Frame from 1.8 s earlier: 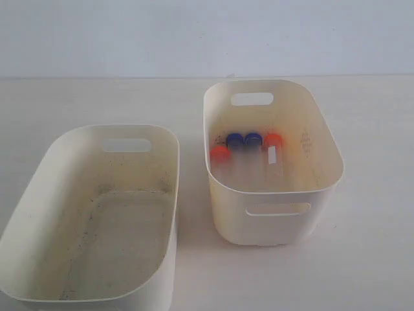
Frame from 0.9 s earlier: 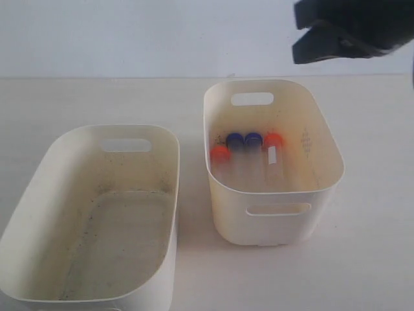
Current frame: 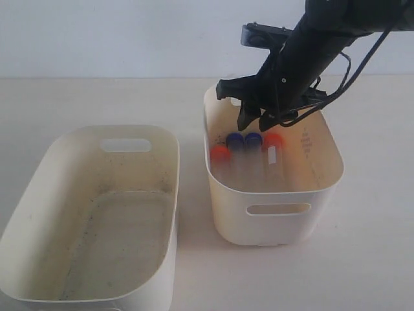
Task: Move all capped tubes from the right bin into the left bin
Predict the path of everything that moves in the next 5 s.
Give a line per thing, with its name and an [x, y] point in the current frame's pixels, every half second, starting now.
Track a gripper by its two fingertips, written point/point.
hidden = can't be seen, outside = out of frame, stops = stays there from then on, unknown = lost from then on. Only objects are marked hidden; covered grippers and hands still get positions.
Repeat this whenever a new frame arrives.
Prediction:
blue-capped tube: [255, 162] [255, 162] [256, 162] [257, 162] [257, 162] [255, 161] [257, 160] [260, 160] [261, 161] [263, 162] [265, 151]
orange-capped tube: [276, 163] [276, 163] [277, 163] [278, 163] [278, 162] [276, 161] [277, 161] [281, 161] [283, 162] [285, 162] [288, 163]
robot's right gripper: [237, 125]/[259, 126] [234, 137]/[257, 137] [240, 140]/[262, 139] [239, 129]/[261, 129] [226, 144]/[248, 144] [223, 146]/[245, 146] [230, 127]/[252, 126] [249, 136]/[271, 134] [250, 152]/[271, 150] [250, 166]/[276, 163] [255, 167]/[273, 165]

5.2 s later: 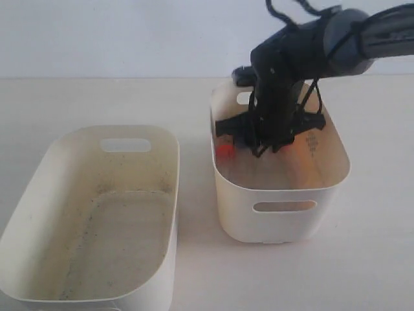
blue-capped tube: [266, 140] [242, 58] [118, 146] [122, 235] [107, 241] [94, 249] stops
blue-capped tube: [244, 161] [244, 161] [244, 161] [244, 161] [244, 161] [242, 161] [243, 160] [243, 160] [244, 157] [247, 145] [250, 133]
orange-capped tube: [228, 173] [228, 173] [228, 173] [228, 173] [228, 173] [227, 173] [225, 173] [224, 173] [222, 173] stops
cream plastic bin: [278, 160] [278, 160] [278, 160] [278, 160] [278, 160] [274, 160] [273, 160] [271, 160] [270, 160] [268, 160] [267, 161]
robot's right gripper: [254, 148]/[272, 147] [219, 72]/[243, 70] [105, 167]/[134, 156] [146, 126]/[152, 123] [251, 92]/[252, 92] [233, 137]/[259, 133] [236, 129]/[262, 127] [245, 126]/[270, 126] [236, 153]/[261, 155] [230, 162]/[254, 165] [239, 168]/[256, 169]

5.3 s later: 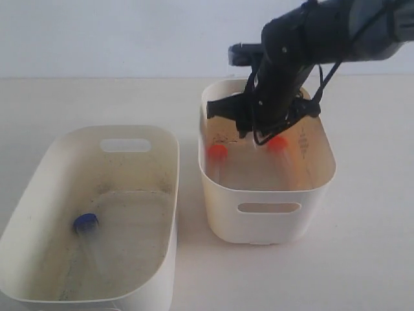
blue-capped tube: [94, 249] [94, 249] [94, 249] [96, 249] [95, 250] [85, 254] stops
blue-capped tube: [252, 126] [209, 77] [120, 162] [130, 207] [160, 230] stops
robot's right gripper: [241, 136]/[260, 136] [221, 77]/[243, 81] [68, 163]/[101, 160] [191, 90]/[192, 90] [213, 121]/[213, 121] [206, 133]/[225, 143] [209, 157]/[231, 167] [216, 169]/[239, 177] [215, 169]/[248, 179] [208, 172]/[245, 180] [212, 177]/[247, 185]

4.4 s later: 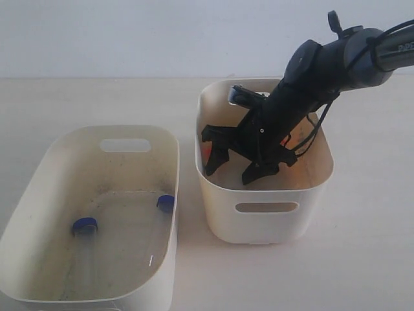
orange-capped tube: [217, 174] [218, 174] [221, 171] [227, 156] [232, 132] [218, 88] [140, 115] [121, 197] [132, 230] [130, 230] [128, 231]
cream plastic bin: [263, 161] [260, 160] [259, 159] [267, 159] [273, 160] stops
robot's right gripper: [208, 172]/[243, 180] [210, 176]/[248, 185] [215, 180]/[231, 185] [219, 177]/[235, 181] [222, 144]/[238, 147] [223, 66]/[242, 71] [119, 123]/[145, 126] [75, 166]/[137, 164] [243, 82]/[261, 75] [268, 127]/[284, 118] [263, 152]/[294, 135]

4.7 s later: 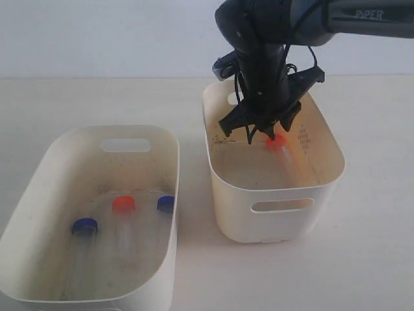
orange-capped tube: [125, 231] [129, 231] [134, 230] [139, 229] [133, 230] [126, 231] [128, 230] [131, 229] [141, 232] [134, 233] [131, 233]
orange-capped tube: [285, 161] [285, 161] [285, 161] [285, 161] [285, 160] [273, 118] [178, 68] [119, 165] [110, 236] [110, 247] [110, 247]
cream plastic bin: [272, 160] [273, 160] [275, 159] [275, 159] [281, 161] stops
robot's right gripper: [270, 136]/[284, 127] [264, 158]/[293, 142] [264, 167]/[291, 152] [269, 176]/[295, 160] [281, 171]/[296, 161] [262, 128]/[281, 120] [184, 32]/[211, 36] [73, 173]/[109, 167] [95, 188]/[107, 185] [111, 131]/[113, 131] [164, 110]/[165, 109]

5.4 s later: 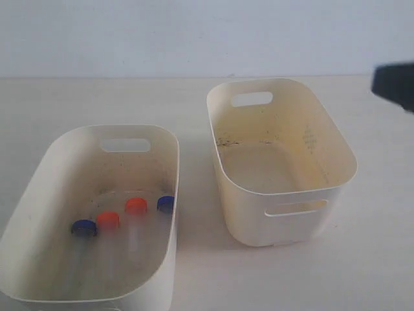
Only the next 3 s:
robot's right gripper: [379, 79]/[380, 79] outside outside outside stops

